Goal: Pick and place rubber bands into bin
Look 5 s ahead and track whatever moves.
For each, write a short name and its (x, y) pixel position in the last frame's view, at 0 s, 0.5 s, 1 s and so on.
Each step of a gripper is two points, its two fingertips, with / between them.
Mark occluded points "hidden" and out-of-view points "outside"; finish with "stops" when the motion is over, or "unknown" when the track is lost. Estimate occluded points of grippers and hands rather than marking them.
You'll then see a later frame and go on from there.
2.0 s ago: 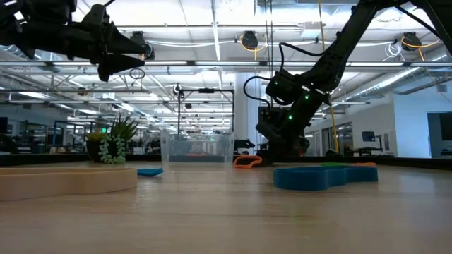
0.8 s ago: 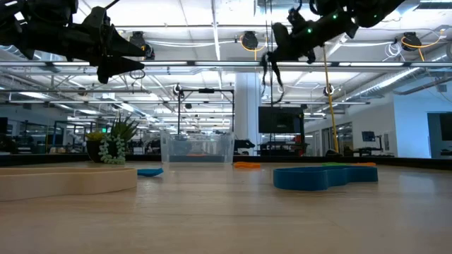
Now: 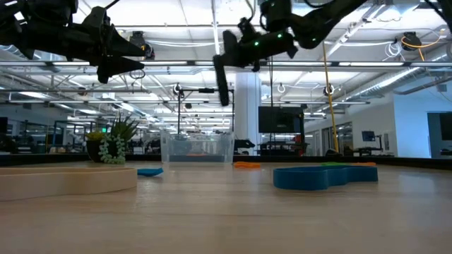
large black rubber band: (221, 80) (218, 123) (216, 126) (214, 129) (209, 136) (200, 153) stops
robot's right gripper: (218, 63)/(218, 63) (215, 111)/(215, 111) (216, 118)/(217, 118) (215, 118)/(216, 118) (215, 119)/(218, 119) (216, 106)/(219, 107) (228, 84)/(230, 85) (241, 109)/(240, 110) (244, 140)/(243, 140) (245, 145)/(244, 145) (246, 147)/(245, 146)

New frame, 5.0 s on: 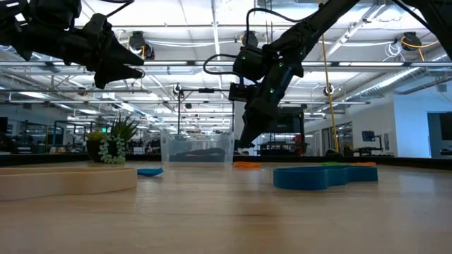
orange rubber band: (246, 165) (246, 165) (246, 165) (237, 123) (227, 82) (218, 40) (207, 108) (210, 133) (216, 145) (216, 148) (216, 151)
robot's right gripper: (246, 147)/(245, 146) (252, 164)/(251, 162) (257, 168)/(257, 168) (236, 128)/(236, 128) (226, 47)/(226, 47) (221, 40)/(221, 40) (209, 104)/(209, 104) (219, 125)/(219, 125) (223, 137)/(223, 137) (221, 134)/(222, 135) (224, 103)/(228, 104)

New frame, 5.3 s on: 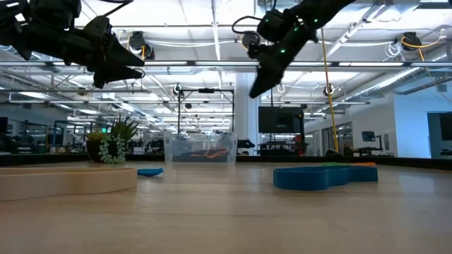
green rubber band: (335, 164) (335, 164) (335, 164) (335, 164) (335, 164) (333, 163) (303, 116) (277, 72) (252, 73) (223, 96) (222, 133)
robot's right gripper: (253, 95)/(255, 96) (308, 118)/(308, 120) (322, 149)/(326, 148) (332, 156)/(337, 155) (341, 166)/(344, 165) (337, 164)/(337, 164) (288, 103)/(288, 103) (277, 62)/(277, 62) (257, 59)/(257, 59) (220, 85)/(220, 85) (222, 130)/(222, 130)

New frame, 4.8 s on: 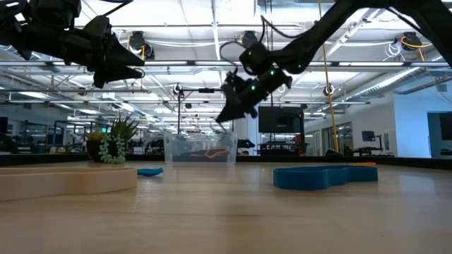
green rubber band: (221, 131) (223, 138) (221, 145) (218, 150) stops
robot's right gripper: (220, 121)/(220, 121) (222, 131)/(222, 131) (222, 131)/(223, 131) (221, 129)/(224, 130) (248, 106)/(251, 107) (303, 108)/(308, 107) (334, 135)/(339, 132) (360, 143)/(365, 141) (362, 152)/(366, 151) (364, 153)/(367, 152) (370, 153)/(373, 152)

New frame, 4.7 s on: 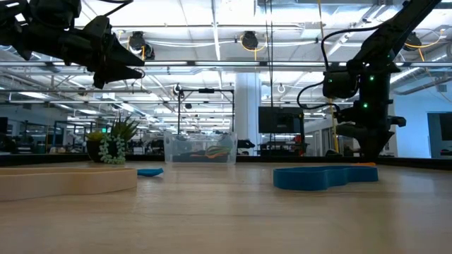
robot's right gripper: (367, 153)/(370, 152) (366, 153)/(369, 151) (369, 159)/(372, 158) (372, 161)/(375, 160) (374, 162)/(377, 161) (373, 166)/(376, 165) (373, 165)/(377, 164) (371, 164)/(377, 162) (363, 154)/(369, 153) (361, 154)/(370, 151) (367, 155)/(377, 150)

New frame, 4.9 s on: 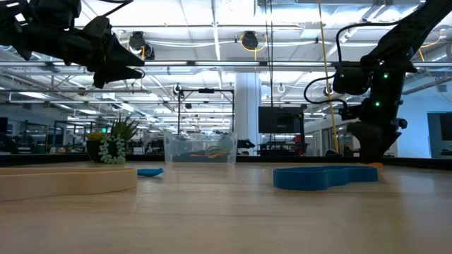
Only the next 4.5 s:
robot's right gripper: (364, 155)/(373, 150) (368, 160)/(380, 155) (377, 168)/(385, 166) (386, 168)/(386, 168) (364, 156)/(364, 156) (342, 134)/(342, 134) (348, 138)/(353, 138) (359, 145)/(371, 145) (366, 155)/(379, 154) (373, 163)/(380, 162)

